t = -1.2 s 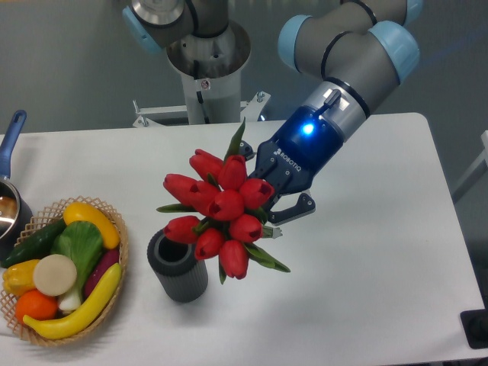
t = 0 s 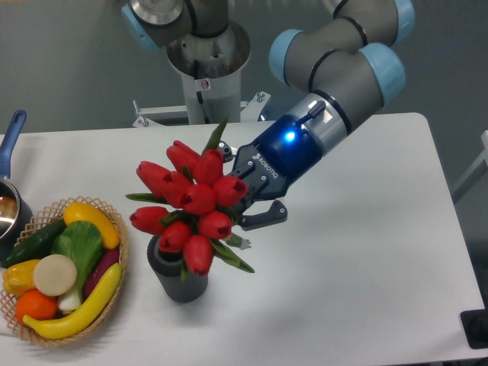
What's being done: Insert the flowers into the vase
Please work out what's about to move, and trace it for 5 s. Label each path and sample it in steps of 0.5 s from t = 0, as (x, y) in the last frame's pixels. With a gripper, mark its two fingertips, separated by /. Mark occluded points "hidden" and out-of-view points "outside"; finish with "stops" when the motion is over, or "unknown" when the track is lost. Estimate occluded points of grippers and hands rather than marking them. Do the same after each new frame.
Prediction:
red tulip bouquet: (192, 206) (169, 193) (149, 183) (144, 190) (144, 202) (145, 212) (148, 222) (153, 231) (158, 240) (159, 248) (159, 248)
gripper: (208, 233)/(195, 219) (170, 217)/(160, 201) (150, 209)/(141, 193) (144, 220)/(135, 203) (144, 229)/(136, 213) (148, 238)/(140, 224) (150, 244)/(143, 230) (155, 253)/(146, 237) (167, 266)/(149, 232) (183, 268)/(158, 226) (217, 261)/(188, 223)

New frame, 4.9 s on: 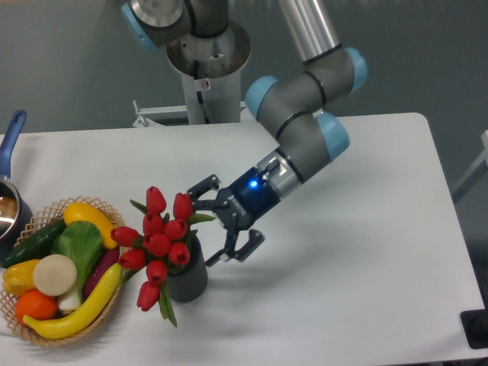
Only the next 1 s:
gripper: (203, 265)/(176, 226) (291, 239)/(255, 209) (369, 200)/(324, 179)

